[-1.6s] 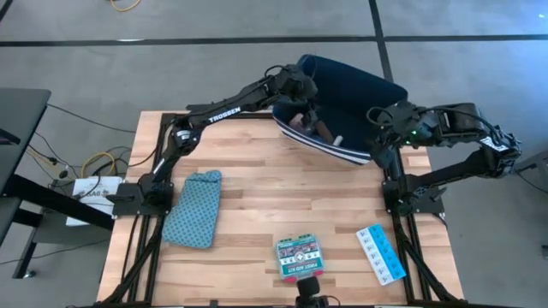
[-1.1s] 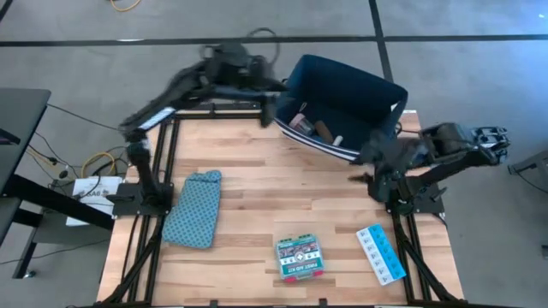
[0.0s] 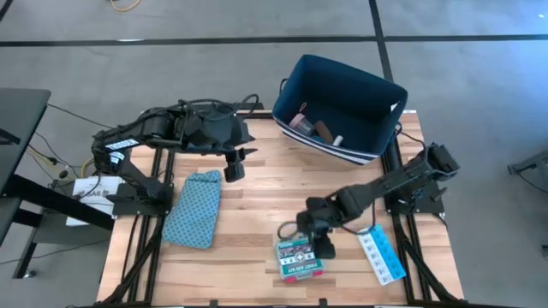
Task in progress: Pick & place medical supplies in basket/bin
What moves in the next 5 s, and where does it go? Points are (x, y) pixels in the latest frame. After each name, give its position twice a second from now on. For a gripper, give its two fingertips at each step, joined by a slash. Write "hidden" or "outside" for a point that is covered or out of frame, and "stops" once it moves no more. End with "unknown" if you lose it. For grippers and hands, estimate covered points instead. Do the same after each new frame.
teal first aid kit: (299, 258) (299, 258) (299, 258) (298, 257) (297, 254) (287, 243) stops
robot's left gripper: (255, 139)/(257, 148) (242, 137)/(244, 146) (242, 147)/(245, 156) (240, 159)/(242, 169) (239, 157)/(242, 166) (239, 156)/(241, 166) (238, 156)/(241, 166) (238, 164)/(241, 173) (258, 208)/(259, 217) (279, 215)/(280, 221) (285, 221)/(285, 227)
robot's right gripper: (310, 246)/(308, 232) (314, 277)/(308, 262) (305, 287)/(302, 272) (309, 296)/(306, 280) (310, 284)/(308, 269) (309, 265)/(307, 250) (301, 260)/(303, 246) (289, 272)/(289, 257) (312, 236)/(314, 219) (331, 214)/(334, 196) (332, 215)/(335, 197)

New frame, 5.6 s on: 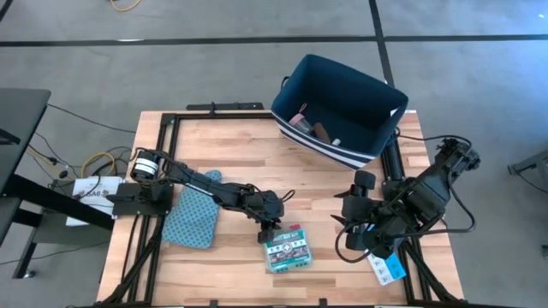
teal first aid kit: (287, 248) (287, 248) (287, 248) (288, 239) (289, 216) (285, 187) (285, 188) (285, 195) (283, 213) stops
robot's left gripper: (281, 222)/(281, 228) (284, 220)/(285, 225) (280, 225)/(280, 231) (278, 228)/(278, 230) (294, 198)/(294, 198) (298, 151)/(298, 151) (288, 173)/(287, 179) (284, 189)/(283, 193) (290, 190)/(289, 195) (285, 190)/(285, 194) (280, 194)/(280, 198)
robot's right gripper: (332, 215)/(335, 197) (332, 215)/(335, 197) (332, 215)/(335, 197) (332, 215)/(335, 197) (340, 220)/(343, 203) (355, 236)/(359, 218) (355, 236)/(359, 219) (355, 235)/(359, 218) (355, 236)/(359, 219) (355, 235)/(359, 218) (353, 232)/(357, 215)

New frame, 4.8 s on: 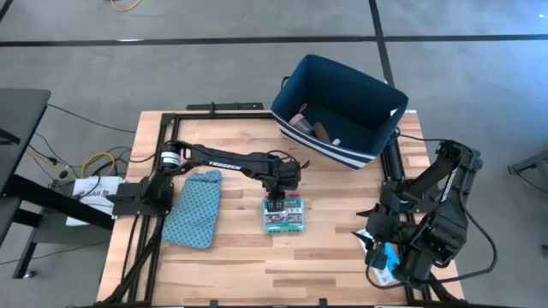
teal first aid kit: (283, 213) (282, 216) (289, 211) (332, 128) (326, 91) (327, 110) (340, 127) stops
blue and white pill organizer: (381, 254) (381, 254) (381, 254) (381, 254) (381, 254) (381, 254) (381, 254) (381, 254) (381, 254) (357, 238) (331, 221)
robot's left gripper: (282, 192)/(282, 197) (281, 195)/(281, 199) (289, 192)/(289, 192) (322, 106)/(322, 106) (313, 77)/(313, 77) (313, 84)/(316, 89) (314, 67)/(318, 74) (286, 81)/(288, 91) (276, 95)/(278, 106) (276, 114)/(277, 123) (286, 151)/(285, 159)
robot's right gripper: (353, 232)/(357, 215) (353, 232)/(357, 215) (352, 232)/(356, 215) (350, 231)/(354, 214) (349, 229)/(354, 212) (349, 229)/(354, 212) (357, 242)/(365, 229) (372, 271)/(383, 263) (374, 254)/(382, 249) (356, 237)/(361, 233) (326, 222)/(329, 215)

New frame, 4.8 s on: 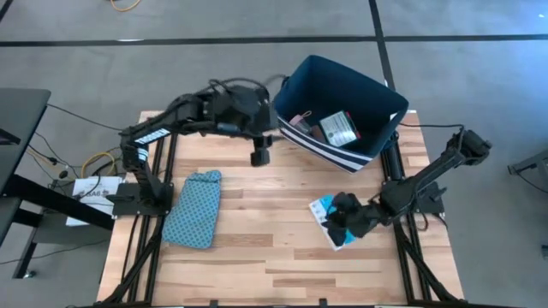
blue and white pill organizer: (332, 222) (330, 221) (330, 221) (330, 221) (328, 220) (326, 221) (324, 223) (322, 225) (320, 228) (318, 232) (314, 223)
robot's left gripper: (285, 126)/(286, 136) (281, 160)/(281, 162) (265, 178)/(265, 178) (309, 208)/(309, 208) (327, 219)/(327, 219) (319, 220)/(319, 220) (311, 226)/(311, 226) (309, 230)/(309, 230) (305, 232)/(305, 232) (305, 233)/(305, 233) (291, 228)/(291, 228)
robot's right gripper: (322, 225)/(325, 219) (348, 221)/(353, 215) (359, 226)/(363, 219) (354, 229)/(358, 223) (343, 226)/(347, 222) (337, 226)/(341, 222) (335, 231)/(339, 227) (333, 234)/(337, 231) (327, 238)/(331, 234) (317, 244)/(319, 240) (315, 239)/(316, 235)

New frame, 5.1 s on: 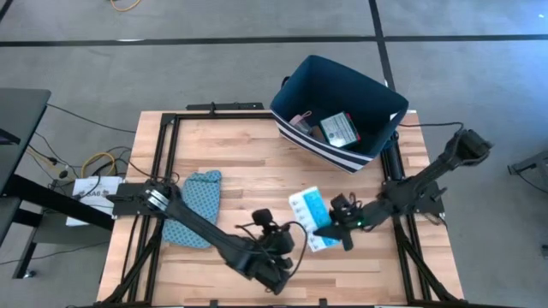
blue and white pill organizer: (313, 219) (374, 94) (349, 110) (344, 117) (339, 124) (337, 127) stops
robot's left gripper: (289, 225)/(289, 225) (269, 193)/(269, 193) (254, 153)/(254, 153) (246, 142)/(246, 142) (196, 129)/(196, 129) (191, 164)/(191, 164) (192, 180)/(192, 180) (203, 206)/(203, 206) (196, 189)/(196, 189) (201, 191)/(201, 191) (202, 187)/(202, 187)
robot's right gripper: (313, 234)/(312, 229) (359, 113)/(366, 106) (351, 121)/(357, 116) (342, 125)/(350, 116) (362, 115)/(369, 104) (400, 152)/(398, 142) (368, 167)/(367, 157) (357, 177)/(356, 165) (358, 178)/(357, 167) (358, 189)/(355, 178) (366, 195)/(362, 184)

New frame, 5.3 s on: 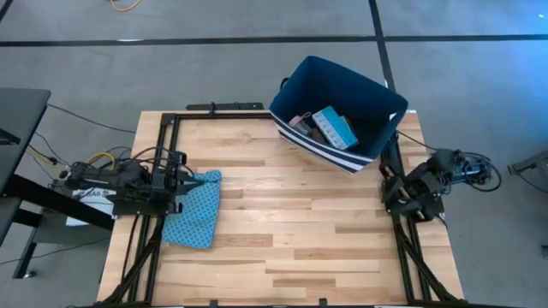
robot's left gripper: (204, 183)/(204, 183) (205, 187)/(205, 187) (209, 189)/(209, 189) (213, 190)/(213, 190) stops
robot's right gripper: (391, 214)/(383, 202) (360, 210)/(355, 199) (351, 203)/(348, 192) (349, 206)/(346, 196) stops

